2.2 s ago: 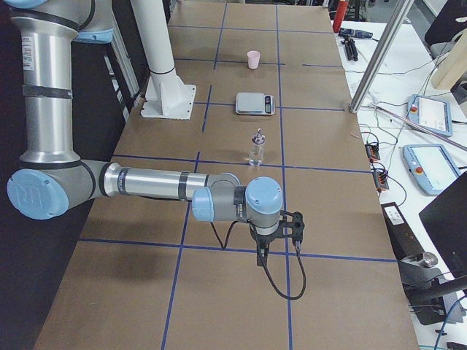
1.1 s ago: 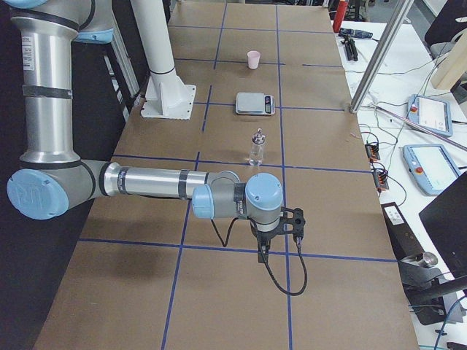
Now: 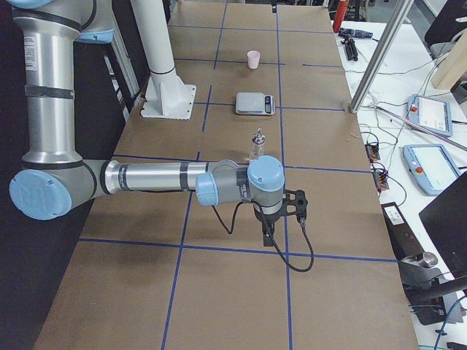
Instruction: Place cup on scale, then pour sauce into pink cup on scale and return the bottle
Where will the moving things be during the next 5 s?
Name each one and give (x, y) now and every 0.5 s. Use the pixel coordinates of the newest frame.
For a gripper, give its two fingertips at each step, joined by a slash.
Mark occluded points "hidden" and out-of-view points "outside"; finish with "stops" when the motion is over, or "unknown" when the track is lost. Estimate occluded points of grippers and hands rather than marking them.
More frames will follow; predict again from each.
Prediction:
robot's left gripper: (272, 14)/(272, 18) (259, 34)/(262, 40) (253, 46)/(257, 53) (252, 52)/(254, 59) (250, 54)/(252, 61) (249, 59)/(250, 65) (250, 61)/(250, 62) (253, 52)/(254, 53) (256, 51)/(256, 51) (254, 54)/(254, 54) (257, 60)/(257, 60)
robot's right gripper: (269, 215)/(269, 241) (268, 215)/(269, 241) (269, 213)/(270, 239) (270, 212)/(271, 237) (271, 211)/(271, 237) (271, 211)/(271, 237) (271, 210)/(272, 236) (269, 190)/(271, 216) (253, 144)/(252, 167) (246, 117)/(244, 137) (248, 108)/(246, 126)

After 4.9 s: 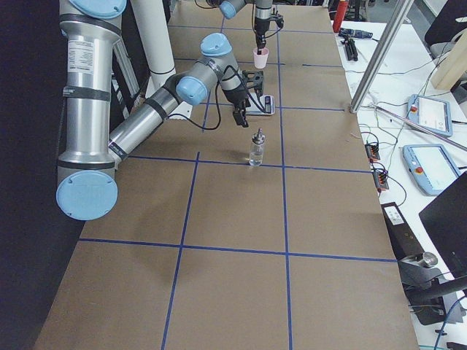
pink cup: (260, 58) (260, 70) (260, 83) (258, 90) (256, 92) stops
robot's left gripper: (257, 59)/(257, 59) (256, 71)/(256, 71) (256, 85)/(257, 85) (253, 91)/(253, 92) (249, 93)/(250, 95) (251, 82)/(254, 90) (258, 63)/(261, 71) (264, 51)/(266, 59) (267, 41)/(267, 49) (269, 36)/(269, 45) (270, 35)/(270, 44)
robot's right gripper: (249, 108)/(247, 127) (245, 107)/(244, 123) (243, 105)/(242, 120) (244, 109)/(243, 125) (245, 110)/(244, 126) (246, 113)/(245, 129) (247, 124)/(247, 140) (249, 137)/(249, 153) (250, 142)/(250, 157) (252, 145)/(252, 159) (254, 144)/(255, 158)

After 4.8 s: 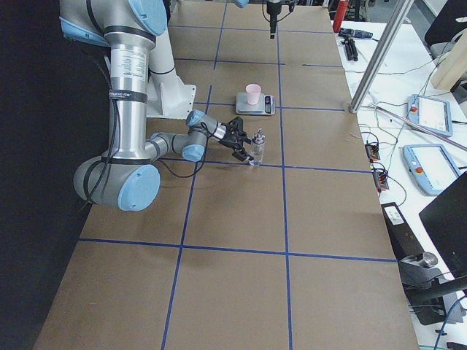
clear glass sauce bottle: (257, 149) (257, 149) (258, 148) (261, 142) (264, 134) (269, 124) (271, 117) (269, 111) (266, 107) (263, 105) (260, 103)
robot's left gripper: (270, 35)/(270, 44) (270, 35)/(270, 44) (270, 36)/(270, 44) (270, 36)/(270, 44) (270, 36)/(270, 44) (270, 34)/(271, 42) (275, 28)/(274, 36) (281, 12)/(277, 21) (283, 0)/(277, 9) outside/(278, 0) outside/(276, 1)
robot's right gripper: (253, 144)/(254, 159) (257, 145)/(257, 160) (261, 147)/(261, 160) (263, 147)/(264, 157) (268, 137)/(269, 147) (273, 125)/(276, 134) (276, 117)/(280, 124) (272, 114)/(277, 116) (271, 111)/(276, 110) (267, 110)/(272, 107) (264, 109)/(267, 104)

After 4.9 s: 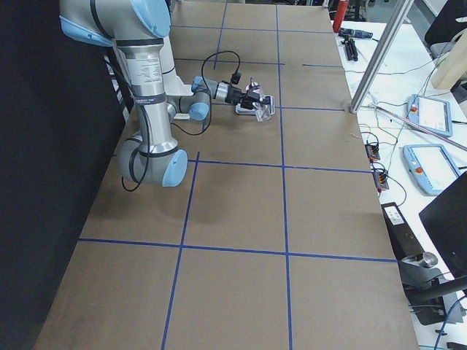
clear glass sauce bottle: (260, 103) (262, 103) (264, 103) (265, 103) (266, 102) (266, 101) (266, 100) (266, 100) (266, 97) (265, 92) (264, 87)
robot's right gripper: (264, 108)/(268, 104) (266, 109)/(269, 103) (269, 107)/(272, 99) (271, 106)/(274, 96) (271, 105)/(274, 94) (272, 105)/(274, 93) (272, 105)/(274, 93) (272, 104)/(274, 92) (271, 101)/(274, 90) (270, 101)/(272, 91) (270, 95)/(273, 88)

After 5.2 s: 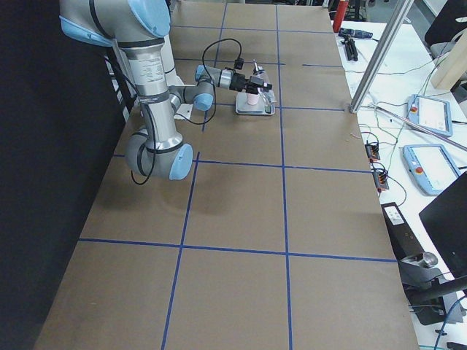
clear glass sauce bottle: (264, 85) (264, 100) (264, 115) (264, 128) (264, 135) (264, 141) (264, 147) (264, 148) stops
robot's right gripper: (270, 93)/(272, 88) (269, 98)/(273, 100) (268, 113)/(269, 121) (270, 128)/(269, 137) (272, 137)/(270, 147) (271, 145)/(270, 155) (268, 148)/(267, 158) (267, 150)/(267, 159) stops

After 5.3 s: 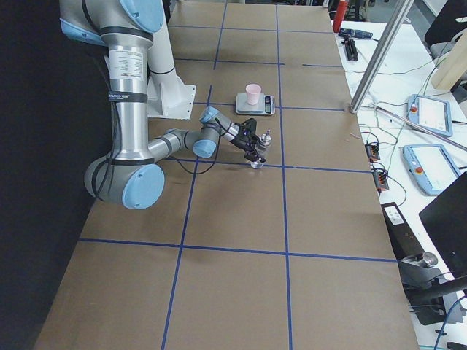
robot's left gripper: outside/(278, 0) outside outside outside outside outside outside outside outside outside/(267, 3) outside/(265, 3)
robot's right gripper: (266, 151)/(265, 161) (264, 149)/(263, 163) (256, 150)/(255, 165) (247, 146)/(246, 161) (235, 146)/(235, 161) (226, 140)/(225, 153) (236, 137)/(237, 150) (253, 160)/(260, 179) (250, 197)/(258, 219) (244, 221)/(249, 245) (245, 219)/(248, 245)

